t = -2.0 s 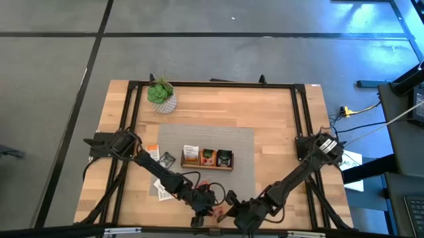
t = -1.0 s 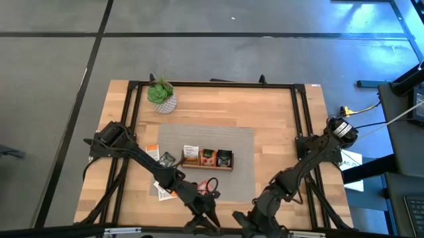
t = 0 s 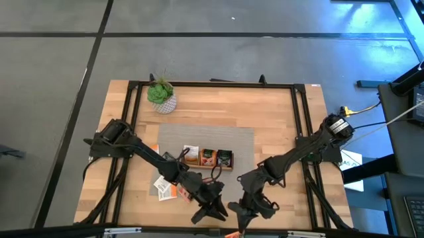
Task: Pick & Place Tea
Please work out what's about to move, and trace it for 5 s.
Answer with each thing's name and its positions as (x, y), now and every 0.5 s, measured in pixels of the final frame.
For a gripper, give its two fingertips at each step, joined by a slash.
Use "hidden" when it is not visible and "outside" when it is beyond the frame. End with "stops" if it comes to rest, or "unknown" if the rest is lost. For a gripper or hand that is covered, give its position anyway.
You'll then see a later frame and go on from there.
orange tea bag: (233, 236) (229, 234) (226, 232) (226, 232) (223, 230) (224, 231) (224, 224) (224, 217) (219, 203) (211, 186) (228, 203)
robot's left gripper: (227, 217)/(225, 221) (228, 217)/(226, 220) (226, 219)/(224, 222) (221, 226)/(219, 229) (220, 227)/(218, 230) (220, 228)/(218, 229) (219, 228)/(219, 229) (222, 217)/(222, 217) (212, 200)/(212, 200) (208, 187)/(208, 187) (227, 214)/(227, 214)
robot's right gripper: (241, 233)/(241, 233) (240, 231)/(240, 231) (232, 226)/(232, 226) (232, 225)/(232, 225) (228, 223)/(228, 223) (228, 223)/(228, 223) (229, 224)/(227, 224) (220, 210)/(213, 202) (222, 200)/(216, 190) (220, 194)/(216, 182) (221, 184)/(218, 172)

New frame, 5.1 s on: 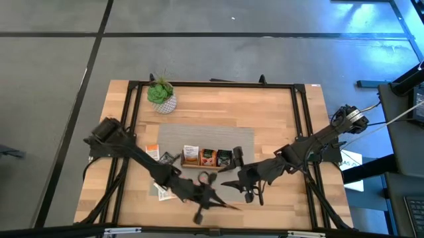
orange tea bag: (232, 207) (201, 181) (202, 179) (202, 177) (202, 176) (202, 176) (203, 173) (206, 162) (208, 158) stops
robot's left gripper: (226, 208)/(226, 208) (197, 182)/(197, 182) (199, 180)/(199, 180) (199, 176)/(199, 177) (199, 177)/(199, 178) (199, 177)/(199, 178) (200, 173)/(200, 174) (183, 164)/(184, 168) stops
robot's right gripper: (222, 184)/(219, 172) (222, 184)/(220, 172) (212, 181)/(210, 169) (215, 182)/(213, 171) (210, 181)/(209, 173) (208, 179)/(207, 175) (208, 177)/(208, 176) (210, 163)/(210, 163) (208, 158)/(208, 158) (209, 159)/(209, 159) (210, 162)/(210, 161)

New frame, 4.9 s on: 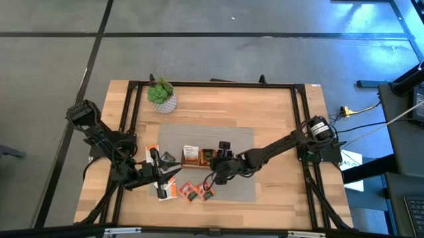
orange tea bag: (205, 190) (205, 190) (205, 190) (205, 190) (205, 190) (205, 190) (204, 190) (204, 190) (204, 190) (206, 190) (210, 200)
robot's left gripper: (180, 164)/(181, 168) (184, 169)/(185, 174) (200, 185)/(200, 189) (203, 188)/(203, 192) (201, 187)/(201, 191) (201, 187)/(201, 191) (198, 187)/(199, 190) (197, 184)/(198, 187) (196, 184)/(197, 187) (196, 184)/(197, 187) (199, 187)/(200, 191)
robot's right gripper: (210, 161)/(210, 161) (210, 164)/(211, 159) (216, 193)/(214, 187) (216, 196)/(213, 191) (217, 197)/(213, 193) (215, 198)/(211, 194) (214, 197)/(211, 193) (213, 195)/(210, 191) (212, 193)/(209, 189) (211, 193)/(211, 193) (215, 199)/(215, 199)

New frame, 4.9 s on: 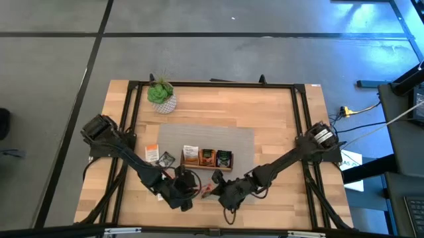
orange tea bag: (207, 190) (220, 230) (223, 235) (231, 235) (228, 231) (222, 225) (219, 219) (217, 217) (218, 216) (209, 203) (190, 177)
robot's left gripper: (197, 187)/(198, 191) (212, 201)/(211, 204) (215, 213)/(213, 217) (218, 211)/(216, 214) (220, 206)/(219, 210) (219, 209)/(217, 212) (216, 214)/(215, 217) (216, 215)/(215, 216) (215, 215)/(215, 216) (213, 209)/(213, 210) (182, 177)/(183, 177)
robot's right gripper: (211, 193)/(211, 193) (229, 227)/(229, 227) (232, 234)/(232, 234) (239, 232)/(239, 232) (234, 225)/(234, 225) (228, 217)/(228, 217) (222, 209)/(222, 209) (224, 212)/(223, 212) (225, 214)/(221, 214) (208, 190)/(203, 182) (207, 178)/(204, 169)

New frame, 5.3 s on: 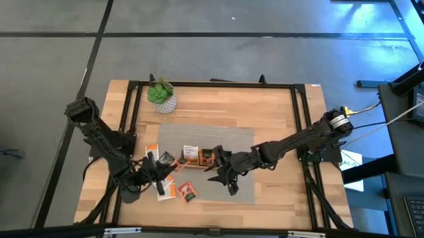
orange tea bag: (180, 164) (188, 179) (186, 174) (189, 173) (190, 172) (190, 173) (199, 165) (206, 159) stops
robot's left gripper: (177, 165)/(177, 166) (188, 181)/(188, 181) (185, 177)/(184, 177) (188, 173)/(188, 174) (189, 173)/(189, 174) (189, 174)/(189, 175) (187, 166)/(187, 171) stops
robot's right gripper: (208, 180)/(205, 171) (210, 185)/(206, 177) (203, 181)/(201, 171) (201, 179)/(199, 170) (195, 178)/(195, 170) (195, 175)/(195, 174) (205, 165)/(205, 165) (210, 162)/(210, 162) (211, 161)/(211, 161) (211, 163)/(211, 163) (209, 164)/(209, 163)

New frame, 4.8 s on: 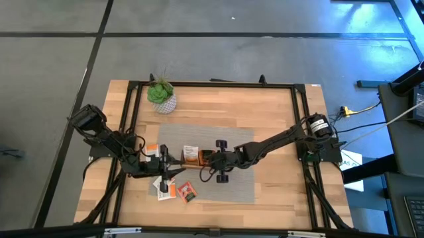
robot's left gripper: (186, 164)/(186, 169) (186, 164)/(186, 169) (186, 164)/(186, 169) (186, 164)/(186, 169) (193, 186)/(192, 192) (185, 191)/(186, 195) (183, 188)/(184, 192) (179, 183)/(181, 187) stops
robot's right gripper: (210, 164)/(210, 163) (209, 164)/(209, 162) (207, 157)/(208, 153) (206, 152)/(206, 147) (206, 171)/(206, 166) (206, 198)/(204, 193) (200, 199)/(198, 195) (199, 198)/(197, 194) (198, 199)/(195, 195) (193, 194)/(191, 191) (192, 195)/(192, 195)

